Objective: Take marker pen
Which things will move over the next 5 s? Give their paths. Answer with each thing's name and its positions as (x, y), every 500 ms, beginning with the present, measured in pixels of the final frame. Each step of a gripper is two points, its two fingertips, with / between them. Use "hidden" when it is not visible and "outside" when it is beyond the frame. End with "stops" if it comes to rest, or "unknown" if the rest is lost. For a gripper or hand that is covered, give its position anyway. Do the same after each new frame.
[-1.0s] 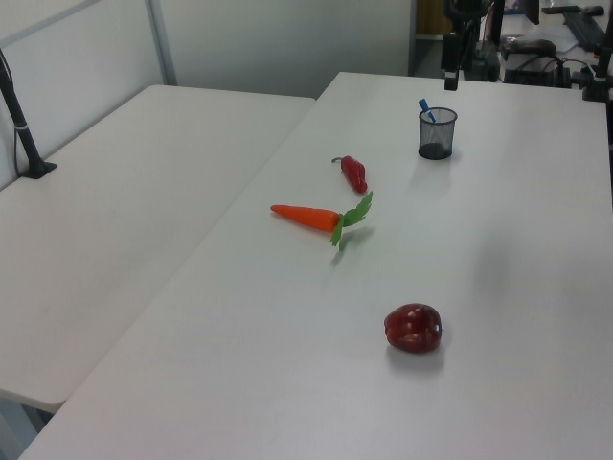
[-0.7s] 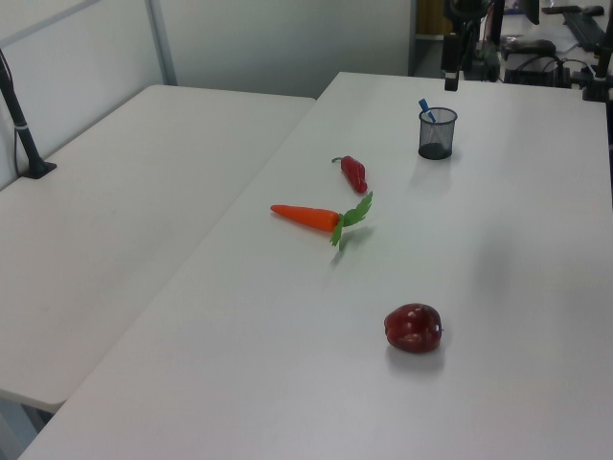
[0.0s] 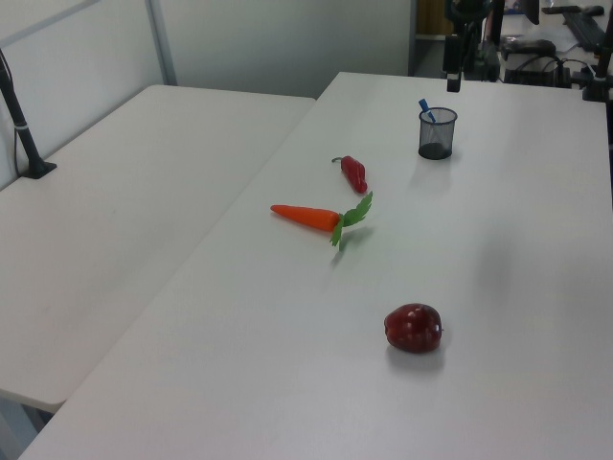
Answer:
blue and white marker: (435, 126) (435, 126) (435, 126) (435, 126) (435, 126) (435, 126) (435, 126) (436, 124) (432, 104) (440, 68) (432, 95)
gripper: (465, 71)/(452, 89) (478, 58)/(464, 75) (472, 55)/(455, 70) (456, 69)/(440, 84) (442, 87)/(429, 100) (432, 102)/(425, 109) (429, 105)/(425, 110) (428, 105)/(425, 108) (425, 83)/(421, 86) (434, 43)/(430, 45) (420, 65)/(417, 67)

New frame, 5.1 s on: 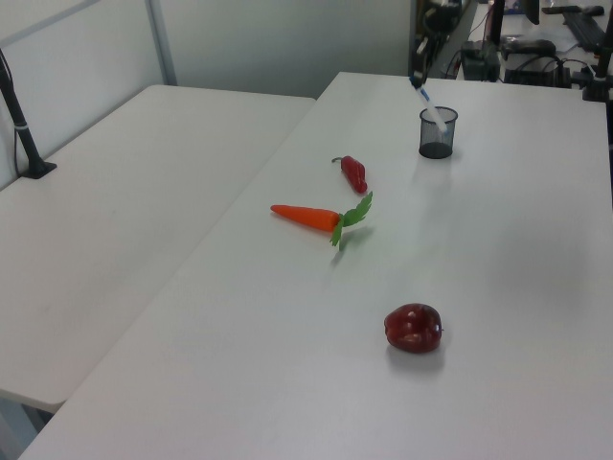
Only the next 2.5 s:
blue and white marker: (429, 104) (437, 163) (443, 222) (442, 240) stops
gripper: (419, 82)/(416, 85) (421, 144)/(419, 147) (424, 205)/(422, 209) (425, 206)/(421, 215) (419, 178)/(409, 200) (433, 121)/(423, 142)

